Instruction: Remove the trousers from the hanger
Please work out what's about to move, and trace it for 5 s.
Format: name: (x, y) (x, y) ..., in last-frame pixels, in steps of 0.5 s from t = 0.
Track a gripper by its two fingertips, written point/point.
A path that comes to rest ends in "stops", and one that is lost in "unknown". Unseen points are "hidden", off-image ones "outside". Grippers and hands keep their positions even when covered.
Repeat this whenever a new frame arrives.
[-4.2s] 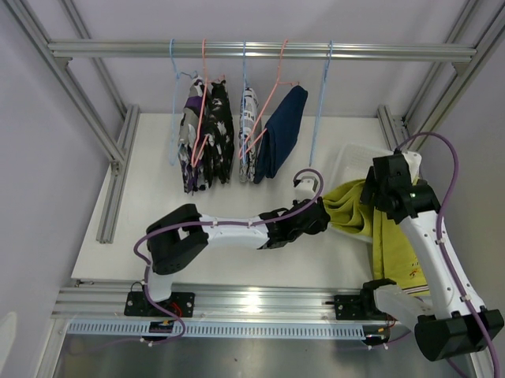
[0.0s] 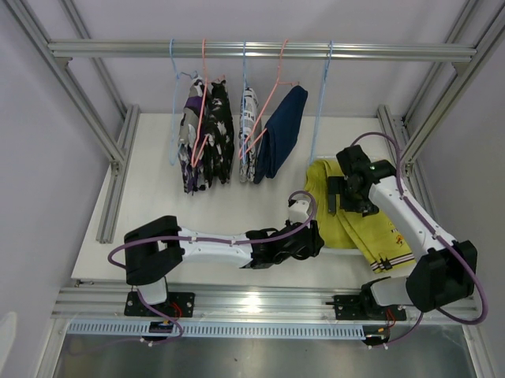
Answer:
robot's right gripper: (335, 214)/(362, 215) (345, 216)/(365, 216) (357, 213)/(358, 213) (341, 208)/(341, 208) (320, 195)/(320, 195) (316, 194)/(324, 196) (327, 169)/(338, 173) (322, 182)/(322, 183) (324, 186)/(325, 186) (323, 189)/(327, 190) (352, 174)/(352, 174)

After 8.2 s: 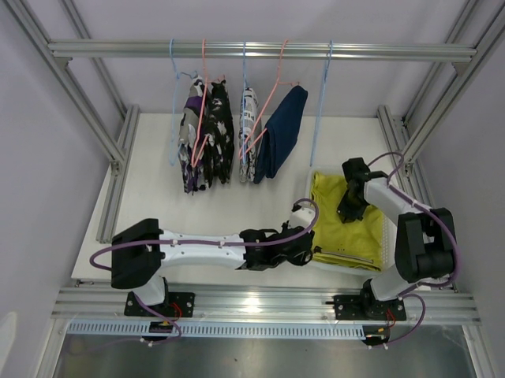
navy blue trousers: (281, 135) (281, 135) (281, 135) (281, 135) (281, 135) (281, 135) (281, 135) (278, 130) (273, 122) (270, 115) (270, 108)
newsprint-patterned trousers: (249, 135) (249, 135) (249, 135) (249, 135) (249, 135) (249, 135) (249, 135) (249, 133) (249, 129) (248, 126) (247, 122)
blue wire hanger: (245, 104) (245, 104) (245, 104) (245, 104) (245, 104) (245, 104) (245, 104) (249, 103) (255, 102) stops
robot's left gripper: (300, 247)/(309, 251) (302, 239)/(324, 253) (278, 236)/(305, 256) (196, 185)/(223, 205) (174, 168)/(209, 180) (169, 168)/(204, 176) (166, 168)/(201, 176) (165, 169)/(200, 177) (166, 170)/(201, 178) (168, 171)/(202, 179) (172, 172)/(206, 182)
robot's right gripper: (344, 221)/(344, 221) (355, 188)/(358, 190) (352, 188)/(364, 195) (343, 142)/(361, 152) (289, 101)/(303, 109) (264, 102)/(278, 109) (251, 103)/(261, 108) (257, 106)/(257, 106) (262, 105)/(262, 105) (260, 102)/(260, 102) (255, 99)/(255, 99)

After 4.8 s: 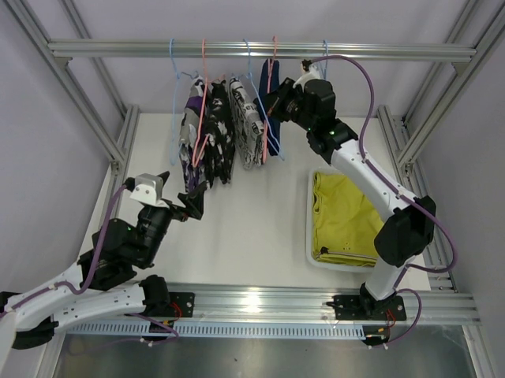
robot's left gripper: (171, 172)/(205, 181) (176, 174)/(210, 184) (223, 170)/(252, 182) (256, 157)/(286, 168) (260, 159)/(288, 167) (269, 159)/(290, 164) (272, 155)/(291, 160) (271, 151)/(290, 155) (278, 151)/(301, 159) (269, 154)/(292, 160) (268, 151)/(283, 153)

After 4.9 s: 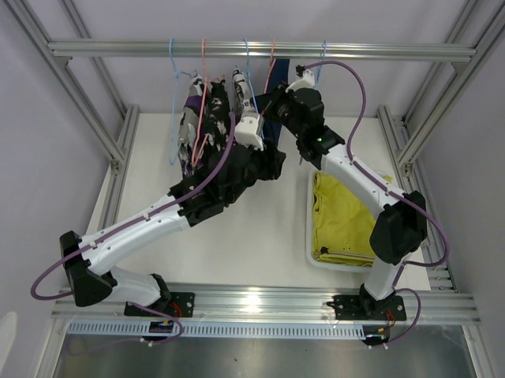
navy blue trousers: (275, 103) (275, 103) (274, 104) (273, 107) (272, 108) (269, 109) (270, 110) (274, 115) (274, 111) (272, 104) (281, 107)
pink wire hanger: (267, 98) (267, 98) (267, 98) (266, 98) (265, 98) (264, 99) (265, 99) (275, 101) (278, 96) (280, 92) (283, 92)
newsprint-patterned trousers: (245, 114) (245, 113) (246, 114) (251, 117) (250, 120) (245, 121) (247, 122) (253, 132) stops
blue wire hanger: (252, 101) (251, 101) (251, 101) (251, 101) (253, 101) (254, 100) (256, 100) (265, 102) stops
robot's left gripper: (268, 151)/(284, 154) (269, 153)/(278, 154) (272, 155)/(272, 155) (265, 157)/(265, 157) (248, 161)/(248, 161) (240, 178)/(240, 178) (236, 182)/(236, 182) (224, 179)/(224, 179) (218, 183)/(218, 183) stops
robot's right gripper: (253, 100)/(253, 100) (254, 100)/(254, 100) (254, 100)/(254, 100) (255, 100)/(255, 100) (255, 101)/(255, 101) (254, 101)/(254, 101) (254, 100)/(254, 100) (266, 105)/(266, 105) (269, 102)/(269, 102) (271, 95)/(271, 95) (281, 92)/(281, 92)

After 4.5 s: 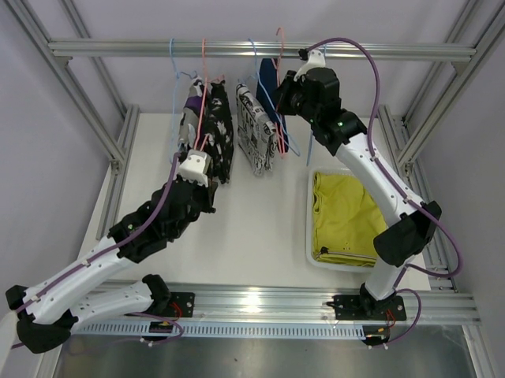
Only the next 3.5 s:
navy blue trousers: (272, 104) (282, 107) (289, 110) (290, 106) (296, 104) (308, 99) (322, 102) (335, 108)
pink wire hanger: (280, 92) (284, 92) (285, 92) (285, 90) (294, 87) (316, 79) (342, 79) (360, 79)
newsprint-patterned trousers: (256, 131) (256, 132) (255, 132) (254, 128) (255, 122) (256, 117) (269, 124) (277, 130)
blue wire hanger: (268, 101) (268, 101) (267, 102) (264, 101) (268, 98) (273, 94) (282, 95) (292, 96)
empty blue wire hanger: (316, 103) (318, 103) (319, 103) (319, 103) (320, 103) (328, 103) (365, 102) (385, 101)
robot's right gripper: (271, 95)/(271, 95) (282, 91)/(282, 91) (279, 89)/(279, 89) (281, 85)/(281, 85) (292, 82)/(292, 82) (311, 79)/(311, 79) (337, 78)/(337, 78) (355, 79)/(355, 79)

